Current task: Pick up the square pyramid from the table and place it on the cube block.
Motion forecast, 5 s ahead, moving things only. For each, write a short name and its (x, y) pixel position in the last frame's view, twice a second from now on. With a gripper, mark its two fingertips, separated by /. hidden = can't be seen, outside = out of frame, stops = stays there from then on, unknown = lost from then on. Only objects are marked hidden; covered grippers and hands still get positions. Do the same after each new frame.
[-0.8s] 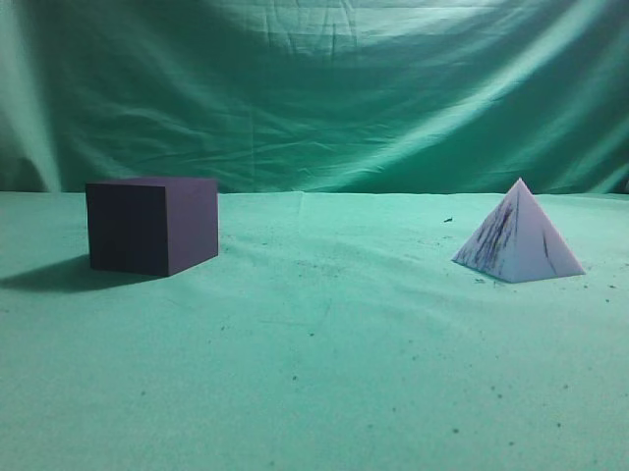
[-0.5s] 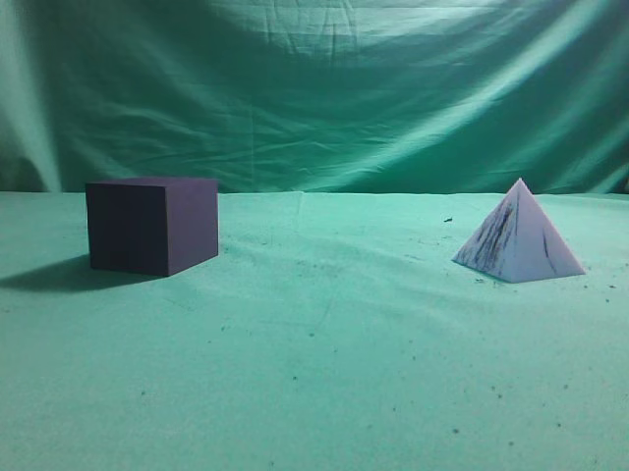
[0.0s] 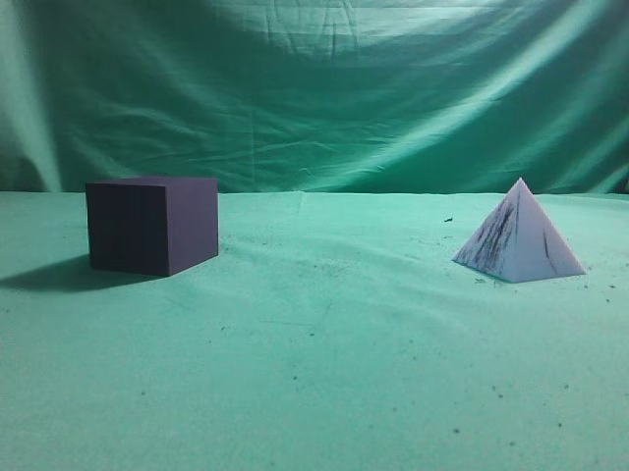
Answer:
white marbled square pyramid: (519, 240) (519, 240) (519, 240) (519, 240) (519, 240) (519, 240) (517, 242) (462, 156) (350, 44) (147, 100) (154, 140)
black two-finger gripper: outside outside outside outside (472, 186)/(567, 179) (469, 227)/(557, 215) (477, 250)/(543, 236) (432, 157)/(486, 144) (322, 40)/(377, 30) (117, 91)/(178, 81) (122, 137)/(180, 128)

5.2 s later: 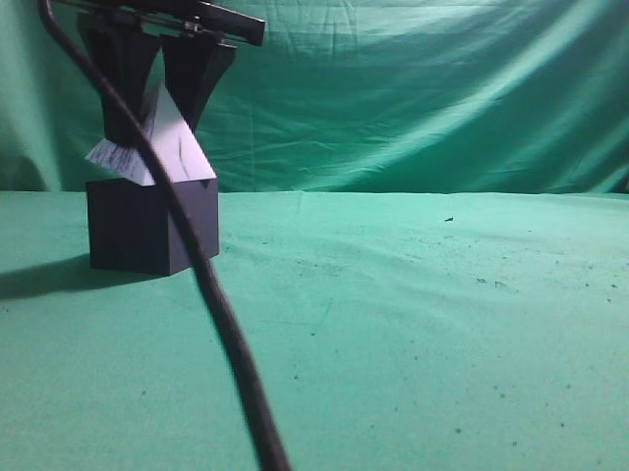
white marbled square pyramid: (154, 145) (129, 140) (137, 150) stops
black two-finger gripper: (122, 143)/(181, 134) (106, 115)/(195, 113) (122, 92)/(207, 89) (119, 10)/(206, 18) outside outside outside outside outside outside outside

